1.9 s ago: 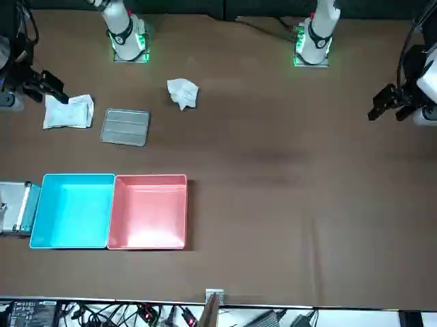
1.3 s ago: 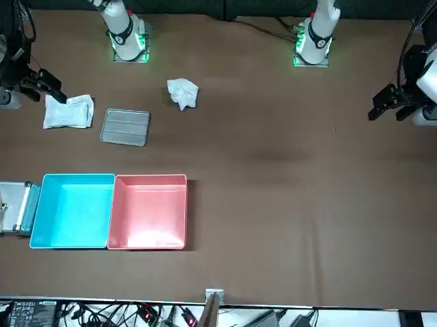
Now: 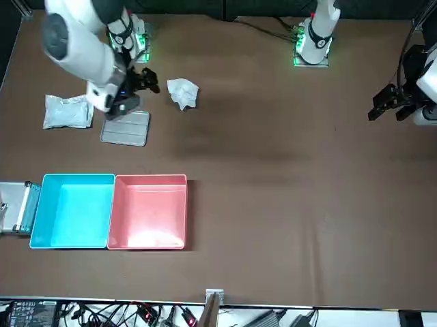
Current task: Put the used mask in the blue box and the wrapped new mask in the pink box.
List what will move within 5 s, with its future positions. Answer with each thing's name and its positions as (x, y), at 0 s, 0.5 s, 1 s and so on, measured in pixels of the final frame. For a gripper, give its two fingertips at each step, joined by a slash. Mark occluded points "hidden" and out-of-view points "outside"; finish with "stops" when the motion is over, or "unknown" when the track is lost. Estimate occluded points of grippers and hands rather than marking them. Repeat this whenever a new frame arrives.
crumpled white used mask: (183, 93) (183, 93) (183, 93) (183, 93) (183, 93) (183, 93) (183, 93) (183, 93) (181, 95) (163, 106) (132, 125)
left gripper: (158, 92)/(139, 93) (179, 92)/(165, 92) (180, 92)/(169, 91) (181, 93)/(170, 92) (183, 94)/(172, 91) (183, 93)/(173, 91) (181, 92)/(177, 91) (181, 92)/(178, 91) (178, 93)/(175, 92) (157, 103)/(154, 103) (122, 122)/(119, 123)

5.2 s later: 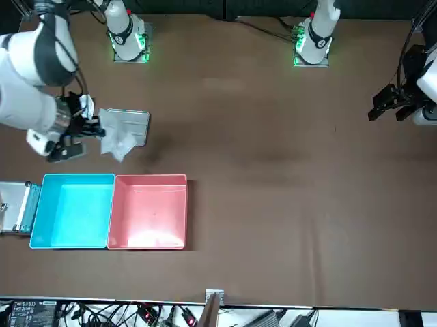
crumpled white used mask: (117, 135) (101, 166) (85, 198) (83, 209) (87, 210) stops
left gripper: (105, 132)/(104, 134) (91, 162)/(90, 165) (77, 192)/(76, 196) (73, 204)/(72, 208) (74, 207)/(73, 211) (75, 182)/(71, 186) (85, 157)/(76, 158) (101, 141)/(85, 134) (91, 124)/(75, 114) (86, 116)/(72, 106) (82, 116)/(71, 105)

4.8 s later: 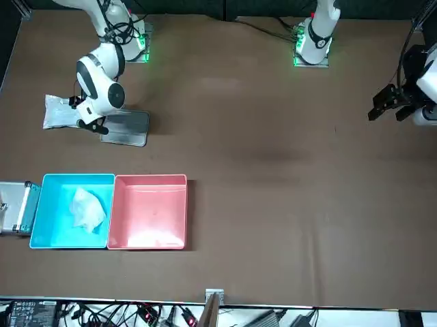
left gripper: (82, 115)/(70, 104) (81, 117)/(72, 106) (79, 116)/(71, 104) (78, 115)/(69, 105) (76, 112)/(69, 105) (75, 109)/(72, 106) (75, 108)/(73, 106) (73, 108)/(71, 106) (66, 103)/(64, 100) (58, 97)/(55, 94) (58, 88)/(55, 87)

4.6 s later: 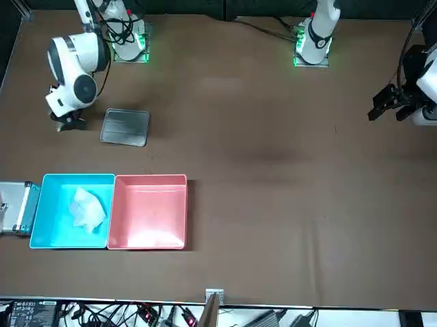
new mask in clear wrapper: (68, 113) (70, 109) (71, 105) (76, 115) (99, 161) (119, 193) (125, 198) (133, 200) (142, 204) (150, 207) (150, 207)
left gripper: (57, 96)/(54, 93) (59, 87)/(56, 85) (61, 77)/(58, 77) (68, 82)/(64, 84) (95, 134)/(91, 135) (119, 175)/(115, 176) (129, 185)/(125, 185) (141, 189)/(137, 188) (150, 192)/(140, 190) (150, 189)/(123, 186) (123, 169)/(96, 167)

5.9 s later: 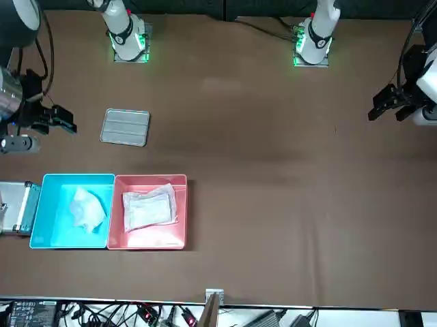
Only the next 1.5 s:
left gripper: (74, 132)/(47, 134) (73, 120)/(46, 121) (72, 108)/(44, 109) (70, 97)/(43, 98)

